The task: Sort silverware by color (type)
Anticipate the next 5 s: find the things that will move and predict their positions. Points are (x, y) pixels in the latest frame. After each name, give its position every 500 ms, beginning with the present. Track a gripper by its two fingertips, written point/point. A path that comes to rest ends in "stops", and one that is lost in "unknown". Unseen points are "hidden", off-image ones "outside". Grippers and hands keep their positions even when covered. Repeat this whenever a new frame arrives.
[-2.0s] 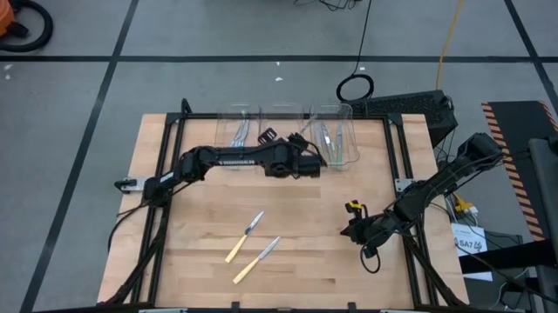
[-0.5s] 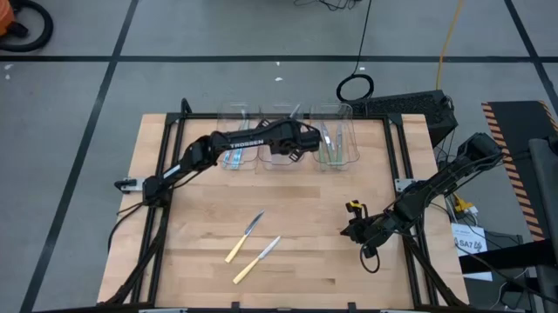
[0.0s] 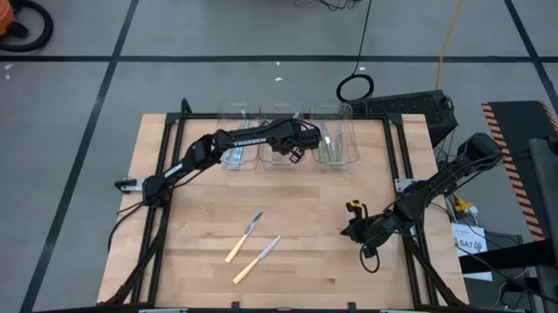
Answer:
yellow-handled knife: (284, 135) (281, 142) stops
robot's left gripper: (275, 140)/(278, 143) (275, 139)/(280, 143) (275, 135)/(280, 140) (276, 134)/(281, 139) (285, 178)/(290, 184) (276, 241)/(281, 248) (265, 258)/(270, 266) (270, 251)/(275, 258) (258, 264)/(262, 272) (233, 241)/(236, 247) (209, 252)/(214, 258)
robot's right gripper: (341, 234)/(341, 234) (341, 233)/(341, 233) (341, 233)/(341, 233) (341, 233)/(341, 233) (342, 234)/(342, 234) (341, 247)/(341, 247) (339, 254)/(339, 254) (339, 254)/(339, 254) (340, 253)/(340, 253) (344, 255)/(344, 255) (344, 255)/(344, 255)

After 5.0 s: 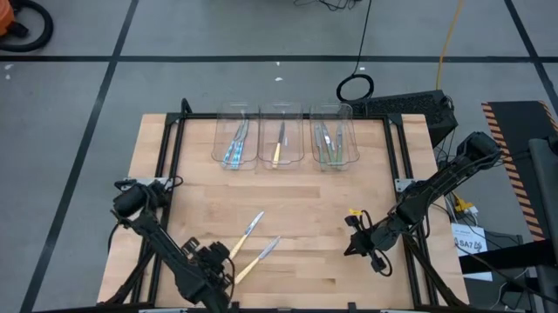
robot's left gripper: (211, 254)/(216, 260) (217, 229)/(223, 234) (227, 247)/(231, 252) (229, 257)/(233, 262) (230, 258)/(235, 264) (225, 256)/(230, 262) (229, 249)/(234, 255) (237, 252)/(242, 258) (224, 249)/(229, 255) (224, 251)/(228, 257) (229, 252)/(234, 257)
robot's right gripper: (344, 255)/(344, 255) (344, 255)/(344, 255) (337, 245)/(337, 245) stops

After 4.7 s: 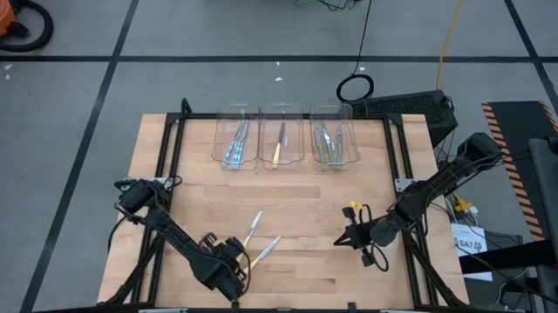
yellow-handled knife: (249, 237) (248, 237) (247, 237) (245, 237) (244, 237) (254, 244) (260, 232) (284, 223) (296, 209) (299, 205) (306, 204)
robot's left gripper: (227, 252)/(231, 258) (227, 253)/(233, 258) (227, 254)/(241, 266) (235, 253)/(249, 265) (233, 256)/(246, 265) (241, 256)/(244, 259) (247, 246)/(250, 249) (268, 237)/(271, 241) (279, 223)/(283, 227) (283, 217)/(287, 221) (295, 214)/(299, 218)
robot's right gripper: (334, 245)/(334, 245) (334, 244)/(333, 244) (334, 244)/(333, 244) (334, 244)/(333, 244) (334, 244)/(333, 244) (333, 244)/(333, 244) (333, 244)/(333, 243) (333, 243)/(333, 243) (331, 239)/(331, 238) (325, 225)/(325, 224) (323, 221)/(323, 221)

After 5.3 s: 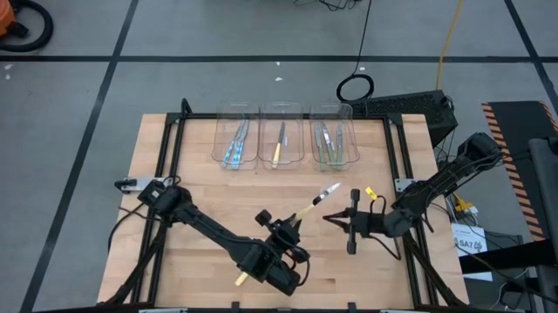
yellow-handled knife: (313, 204) (312, 168) (290, 124) (283, 117) hidden hidden hidden (285, 146) stops
robot's left gripper: (297, 215)/(301, 219) (295, 183)/(299, 187) (275, 141)/(278, 144) (268, 131)/(271, 134) (270, 141)/(273, 144) (268, 141)/(272, 144) (271, 141)/(275, 144) (272, 138)/(279, 145) (278, 165)/(284, 175) (272, 224)/(277, 235) (247, 256)/(254, 267)
robot's right gripper: (323, 217)/(323, 217) (336, 202)/(336, 201) (344, 195)/(344, 195) (344, 195)/(344, 195) (344, 199)/(344, 199) (343, 202)/(343, 202) (343, 202)/(343, 202) (343, 202)/(343, 202) (344, 202)/(344, 201) (343, 209)/(343, 209) (342, 215)/(342, 215)

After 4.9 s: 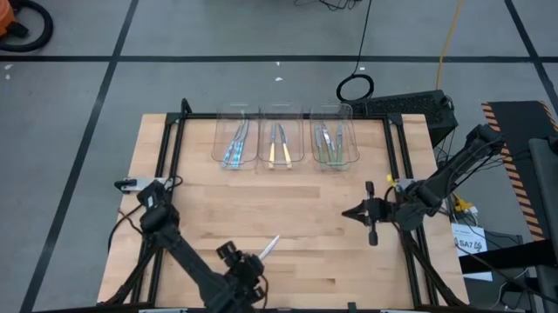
yellow-handled knife: (257, 261) (257, 261) (257, 261) (258, 260) (259, 258) (270, 259) (284, 261) (297, 264) (309, 273) (317, 262) (322, 252)
robot's left gripper: (249, 252)/(256, 263) (243, 274)/(251, 284) (242, 276)/(247, 283) (241, 278)/(247, 284) (239, 276)/(244, 282) (245, 274)/(248, 277) (261, 276)/(264, 281) (271, 271)/(274, 276) (279, 271)/(281, 276) (287, 256)/(289, 261) (295, 249)/(297, 254)
robot's right gripper: (342, 214)/(342, 214) (335, 226)/(335, 226) (331, 233)/(331, 233) (331, 233)/(331, 233) (332, 233)/(332, 233) (332, 233)/(332, 233) (332, 233)/(332, 233) (332, 235)/(332, 235) (322, 250)/(322, 249) (318, 259)/(317, 254) (320, 262)/(317, 250)

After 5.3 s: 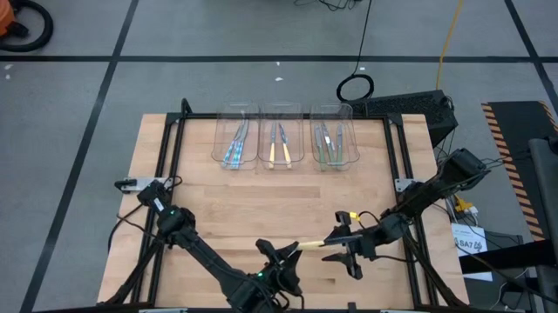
yellow-handled knife: (327, 243) (326, 246) (324, 252) (321, 259) (324, 259) (327, 258) (325, 248) (323, 235) (328, 219) (324, 209) (315, 188)
robot's left gripper: (299, 244)/(302, 248) (299, 244)/(302, 248) (299, 245)/(302, 249) (295, 253)/(298, 257) (301, 251)/(304, 256) (302, 250)/(305, 255) (299, 244)/(309, 260) (290, 255)/(299, 271) (282, 246)/(290, 258) (282, 224)/(286, 229) (284, 223)/(284, 223)
robot's right gripper: (322, 259)/(319, 246) (317, 254)/(315, 242) (317, 257)/(315, 248) (318, 258)/(317, 247) (319, 263)/(316, 251) (320, 264)/(318, 255) (316, 255)/(315, 252) (318, 233)/(318, 230) (319, 218)/(318, 215) (309, 207)/(309, 204) (300, 180)/(300, 178)

